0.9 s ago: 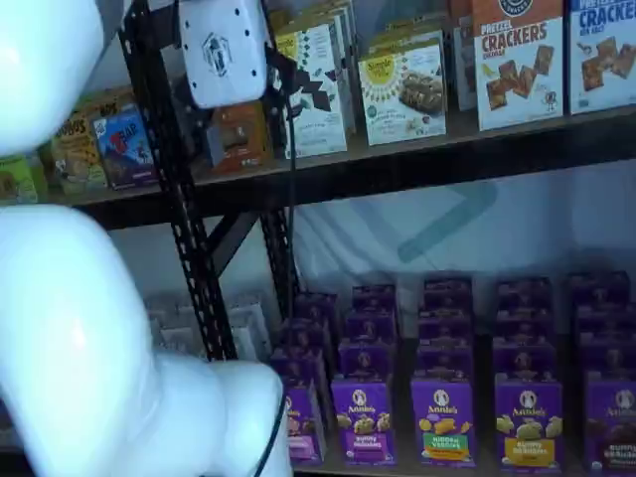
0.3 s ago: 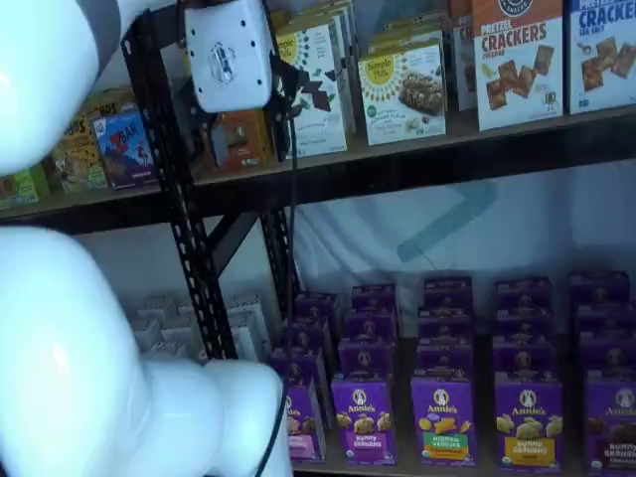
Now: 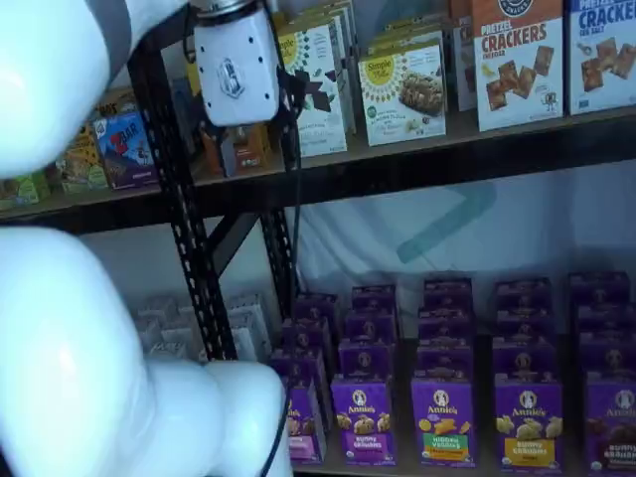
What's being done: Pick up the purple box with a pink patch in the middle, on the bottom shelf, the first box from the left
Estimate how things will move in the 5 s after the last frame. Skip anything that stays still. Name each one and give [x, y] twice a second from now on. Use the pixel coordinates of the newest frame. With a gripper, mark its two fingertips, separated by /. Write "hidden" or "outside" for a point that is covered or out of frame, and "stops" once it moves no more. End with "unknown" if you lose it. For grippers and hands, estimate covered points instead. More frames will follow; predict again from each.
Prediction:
gripper: [231, 166]/[287, 162] [243, 197]/[296, 195] [254, 246]/[304, 247] [261, 291]/[308, 293] [264, 331]/[309, 334] [268, 355]/[311, 358] [273, 368]/[314, 370] [279, 375]/[320, 377] [285, 388]/[325, 391] [287, 388]/[325, 392] [292, 385]/[329, 387]

